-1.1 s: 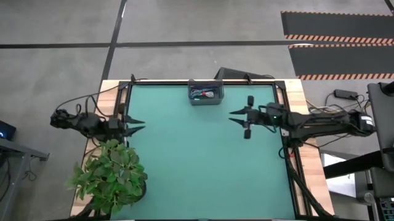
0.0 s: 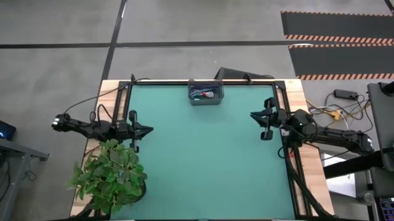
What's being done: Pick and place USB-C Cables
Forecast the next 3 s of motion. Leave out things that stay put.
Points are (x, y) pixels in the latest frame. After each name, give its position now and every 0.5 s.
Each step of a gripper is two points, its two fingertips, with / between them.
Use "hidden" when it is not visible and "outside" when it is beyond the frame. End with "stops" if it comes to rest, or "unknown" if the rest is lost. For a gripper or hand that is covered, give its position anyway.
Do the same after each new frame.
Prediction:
right gripper: (250, 112)/(250, 115) (251, 112)/(250, 115) (252, 112)/(252, 115) (258, 112)/(258, 115) stops

